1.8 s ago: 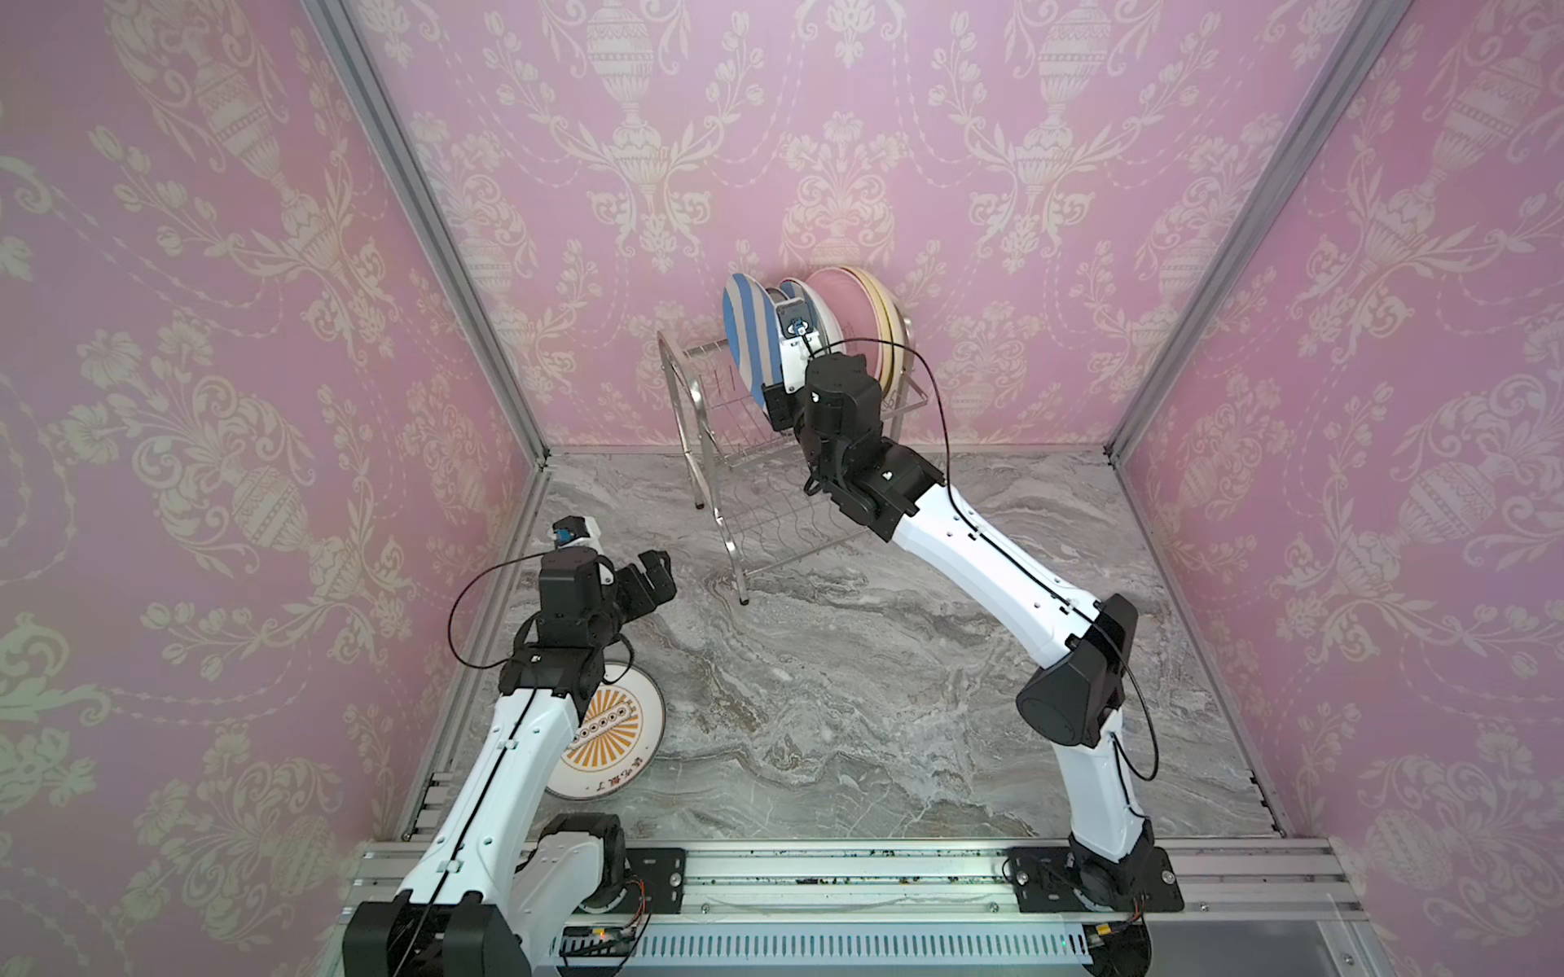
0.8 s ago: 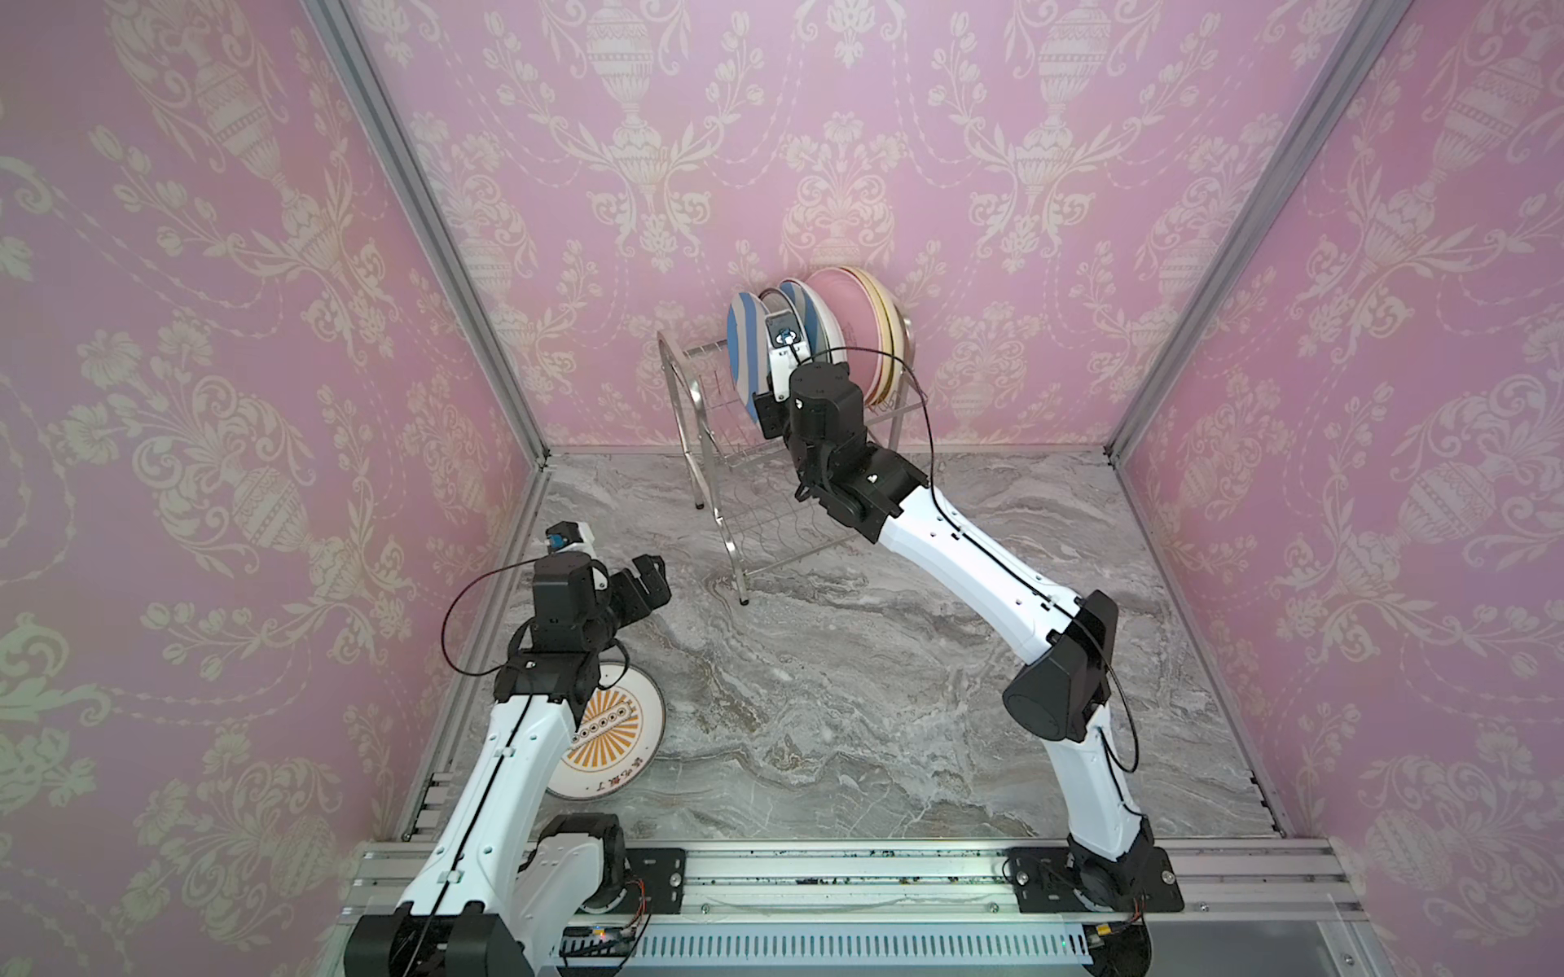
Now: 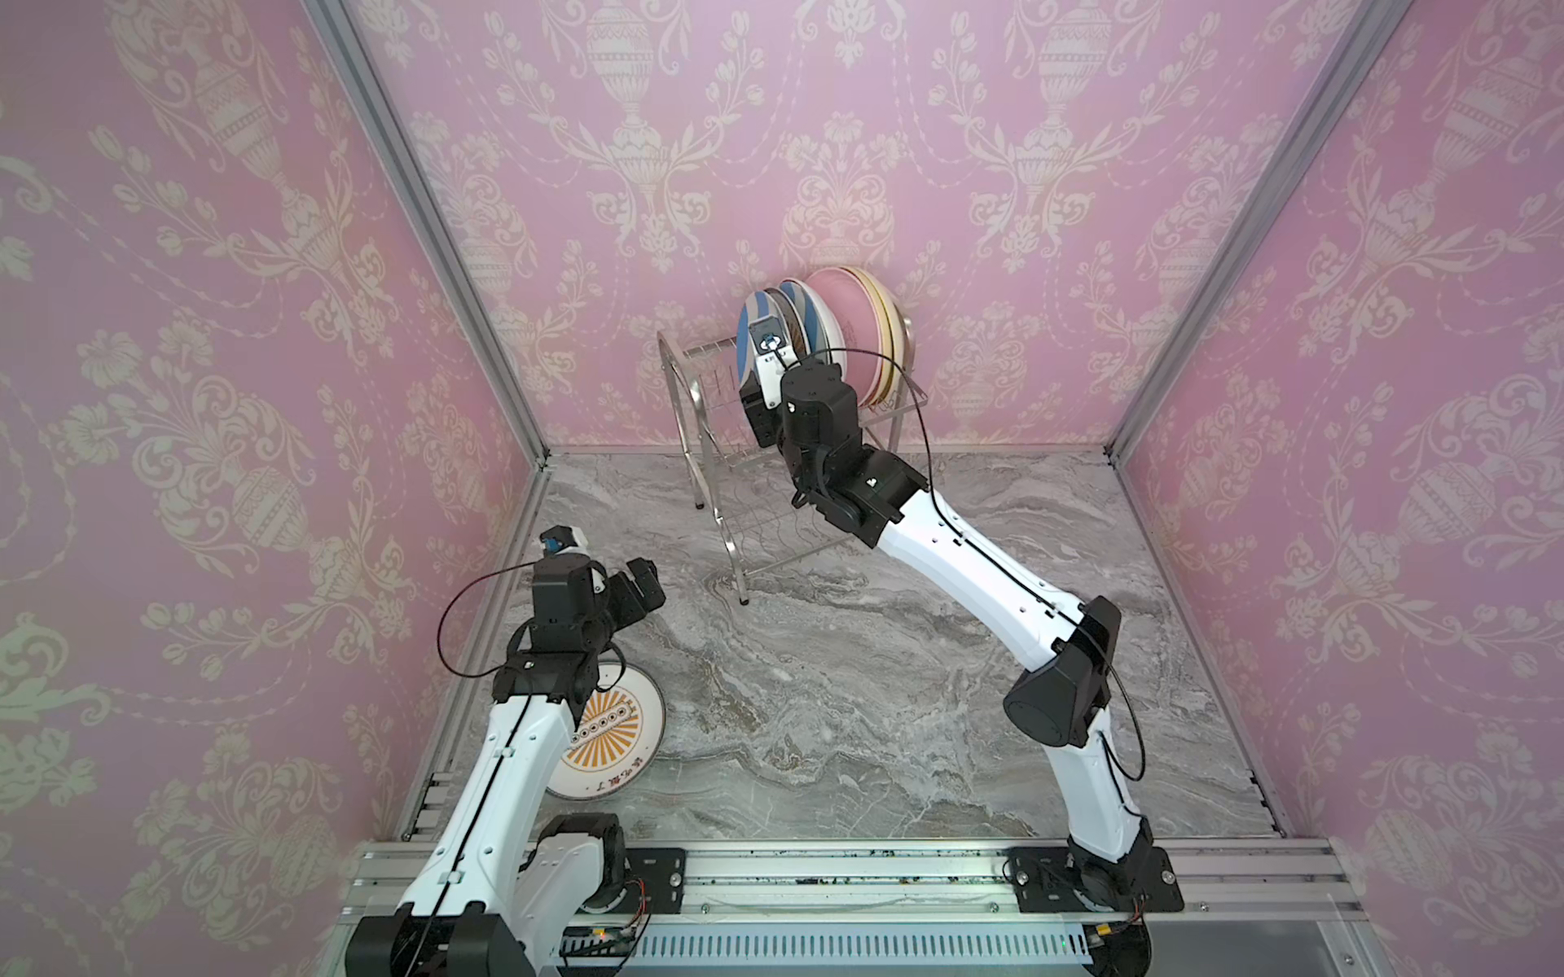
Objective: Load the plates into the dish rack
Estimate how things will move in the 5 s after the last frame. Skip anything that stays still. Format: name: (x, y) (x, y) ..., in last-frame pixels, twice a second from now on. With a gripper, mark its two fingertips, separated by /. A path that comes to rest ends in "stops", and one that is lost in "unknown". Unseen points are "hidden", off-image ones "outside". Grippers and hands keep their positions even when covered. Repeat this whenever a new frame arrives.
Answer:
white plate with orange sunburst: (599, 728) (599, 728) (599, 728) (599, 728) (599, 728) (600, 727) (608, 724) (630, 718) (640, 716) (648, 713) (658, 711)
robot's left gripper: (596, 594)/(652, 567) (569, 603)/(628, 572) (548, 620)/(610, 586) (526, 659)/(588, 619) (514, 727)/(562, 671) (517, 746)/(554, 684) (527, 733)/(560, 672) (556, 724)/(593, 668) (568, 716)/(609, 664) (576, 714)/(618, 664) (588, 710)/(633, 663)
robot's right gripper: (755, 373)/(796, 357) (768, 414)/(819, 391) (805, 568)/(851, 545) (785, 658)/(824, 632) (748, 702)/(776, 686) (708, 716)/(736, 697) (690, 713)/(720, 694) (690, 710)/(724, 693) (720, 705)/(758, 691) (714, 694)/(743, 689) (698, 697)/(720, 693)

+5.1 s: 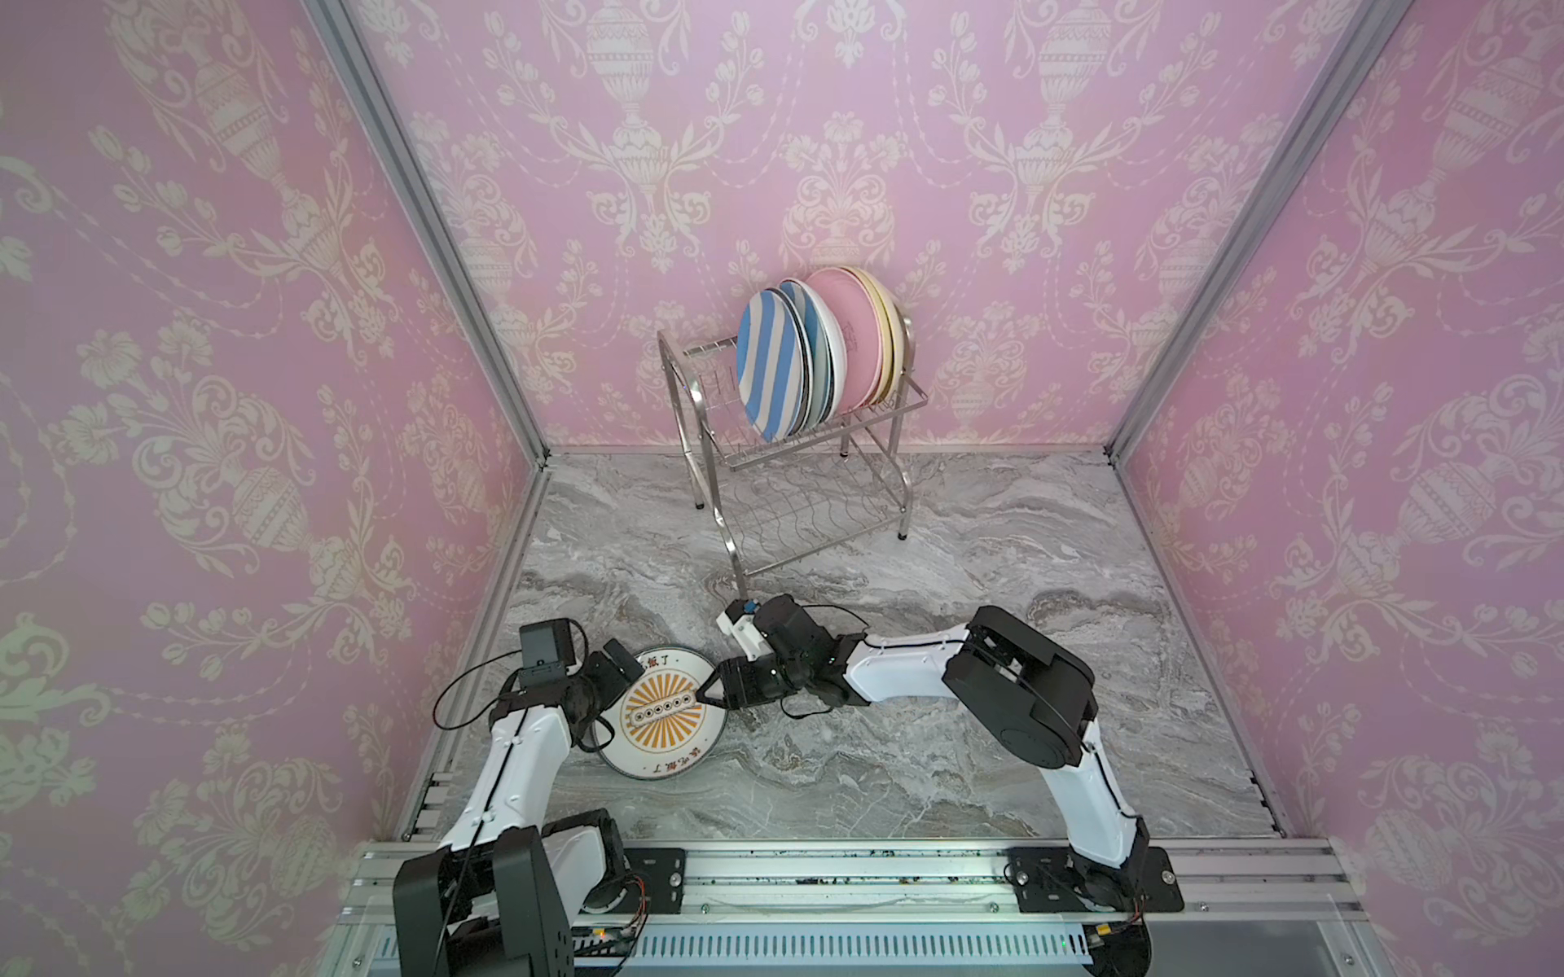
white plate with orange sunburst: (660, 711) (675, 703) (681, 693) (726, 659) (796, 559) (810, 443) (757, 373) (734, 341) (743, 341) (735, 358) (738, 366)
robot's left gripper: (590, 709)/(634, 663) (609, 698)/(655, 658) (607, 676)/(656, 640) (585, 619)/(639, 586) (613, 596)/(665, 569) (646, 572)/(697, 554) (668, 588)/(716, 571) (671, 597)/(718, 581) (670, 604)/(718, 588) stops
robot's right gripper: (698, 697)/(719, 694) (708, 695)/(718, 694) (715, 673)/(718, 673) (755, 642)/(759, 641) (839, 551)/(843, 549) (865, 424)/(871, 422) (789, 376)/(794, 375) (777, 350)/(782, 349) (774, 358)/(778, 357) stops

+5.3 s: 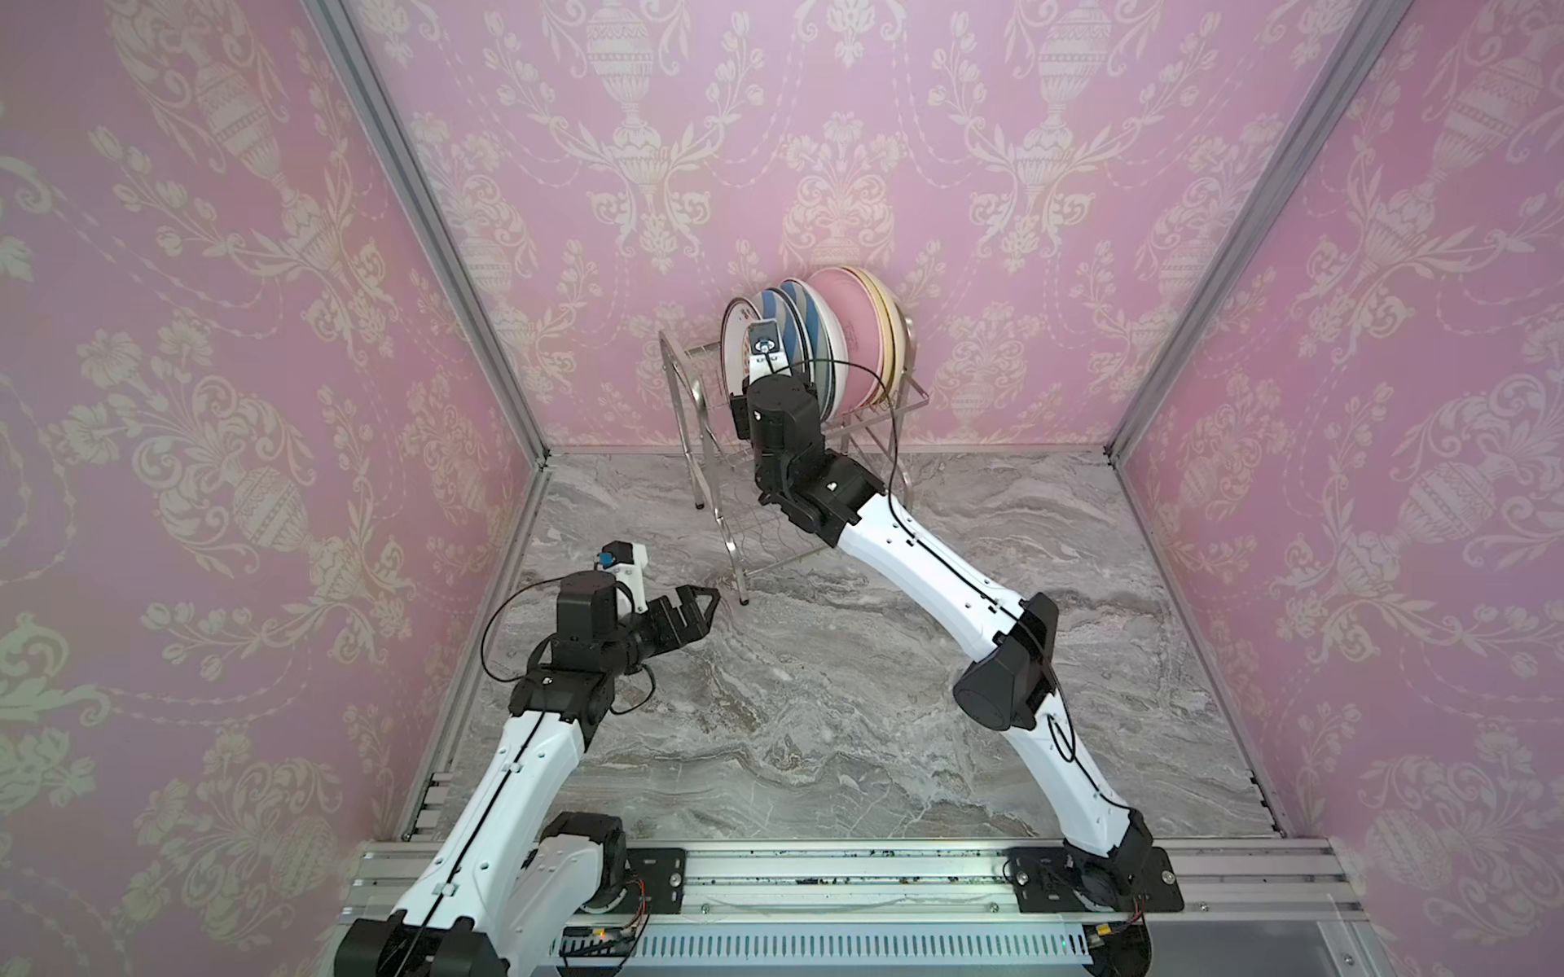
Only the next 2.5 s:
robot's left gripper: (670, 612)/(718, 595) (657, 617)/(709, 600) (635, 607)/(691, 588) (586, 603)/(649, 582) stops
robot's right gripper: (764, 365)/(783, 362) (749, 380)/(790, 372) (767, 436)/(830, 417) (1015, 558)/(1090, 563) (1015, 592)/(1075, 601) (994, 596)/(1050, 599)

